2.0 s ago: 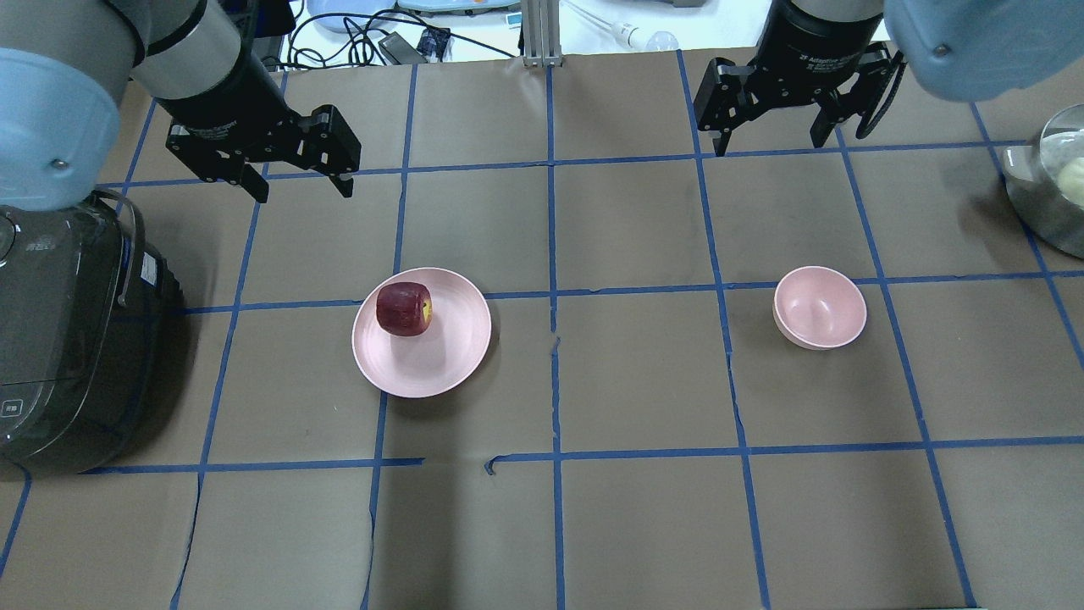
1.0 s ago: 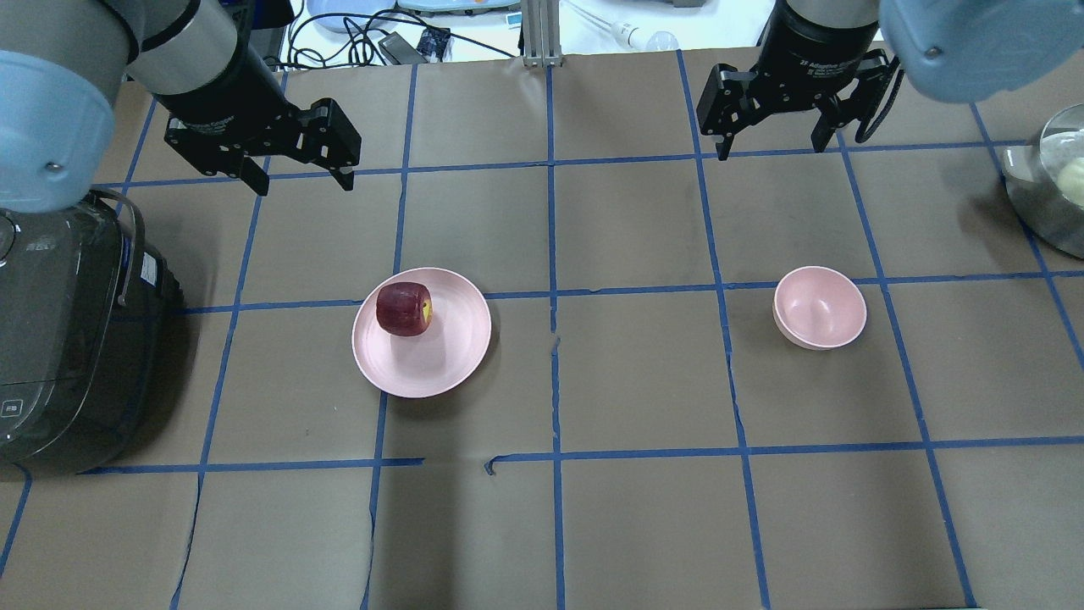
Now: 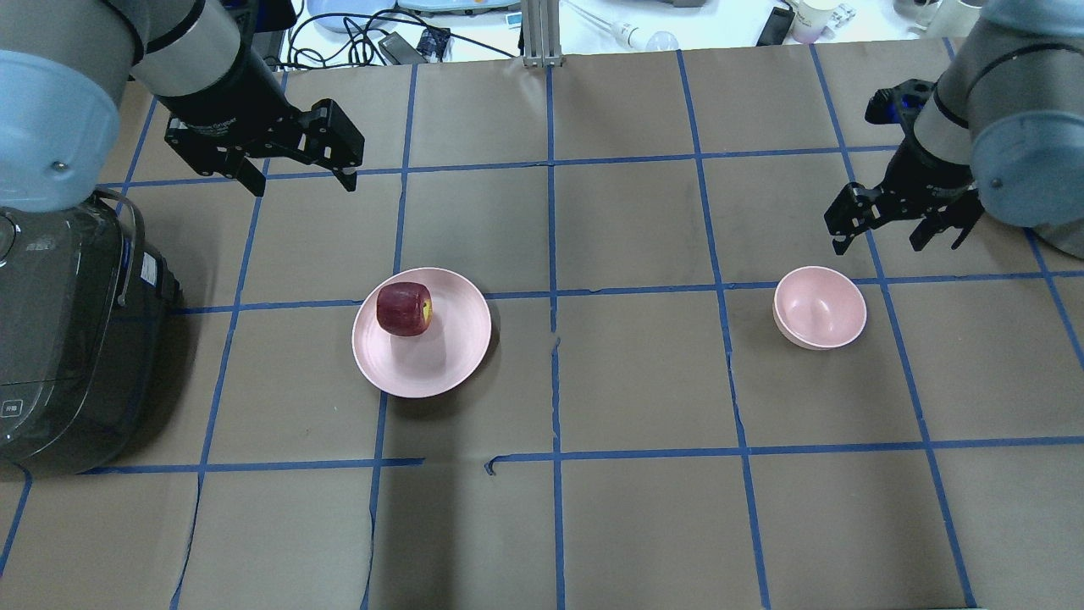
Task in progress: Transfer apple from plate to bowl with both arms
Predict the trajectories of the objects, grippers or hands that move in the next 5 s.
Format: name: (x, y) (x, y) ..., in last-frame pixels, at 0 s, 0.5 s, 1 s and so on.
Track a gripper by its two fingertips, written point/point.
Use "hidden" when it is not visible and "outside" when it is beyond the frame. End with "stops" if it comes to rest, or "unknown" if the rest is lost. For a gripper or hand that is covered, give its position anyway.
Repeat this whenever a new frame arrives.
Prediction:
red apple: (403, 308) (403, 308) (403, 308) (403, 308) (403, 308) (403, 308) (403, 308) (404, 302) (408, 256) (494, 266) (578, 291)
small pink bowl: (820, 308) (820, 308) (812, 305) (775, 295) (682, 308) (644, 332) stops
robot's left gripper: (266, 189)/(350, 184) (261, 188)/(346, 182) (270, 203)/(353, 197) (318, 246)/(390, 240) (366, 289)/(429, 284) (373, 299)/(434, 295) (373, 305)/(430, 303) (380, 302)/(423, 301) (388, 258)/(432, 253) (469, 265)/(516, 257) (551, 291)/(598, 282)
robot's right gripper: (839, 246)/(911, 244) (837, 305)/(893, 303) (851, 323)/(859, 323) (813, 294)/(816, 295) (711, 309)/(714, 309) (681, 338)/(692, 339) (676, 267)/(731, 270) (693, 170)/(775, 172) (706, 117)/(796, 120) stops

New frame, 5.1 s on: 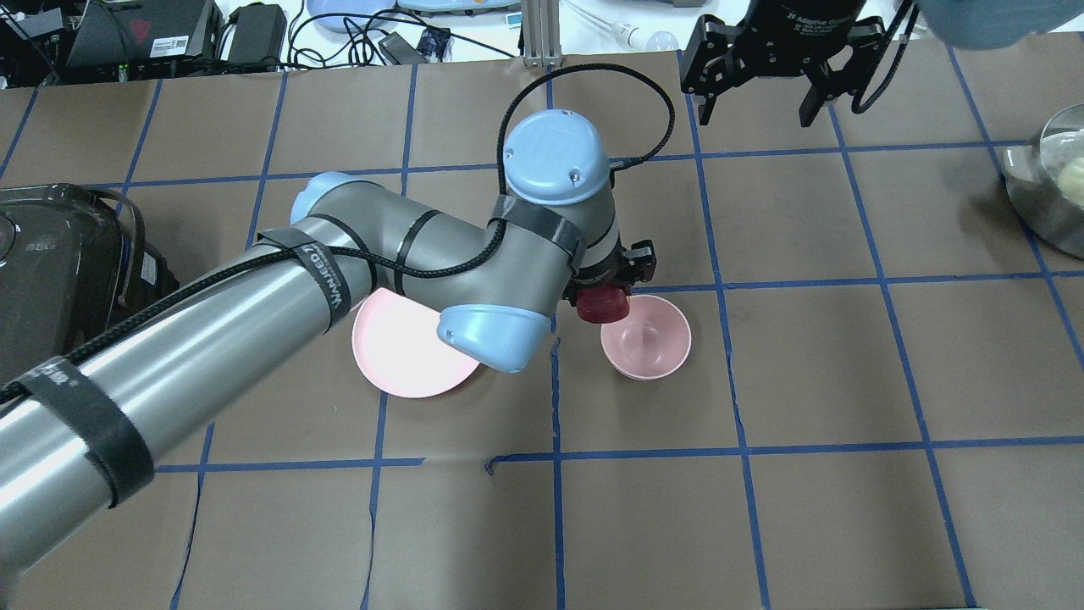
red apple: (601, 298) (632, 322) (642, 337) (649, 342) (649, 342) (642, 337) stops
robot's left gripper: (573, 298)/(621, 288) (612, 323)/(658, 315) (619, 334)/(666, 326) (619, 332)/(667, 324) (600, 324)/(668, 314) (492, 273)/(561, 269) (324, 233)/(400, 226) (239, 197)/(324, 187) (224, 188)/(312, 177) (223, 194)/(311, 184) (226, 198)/(313, 189)

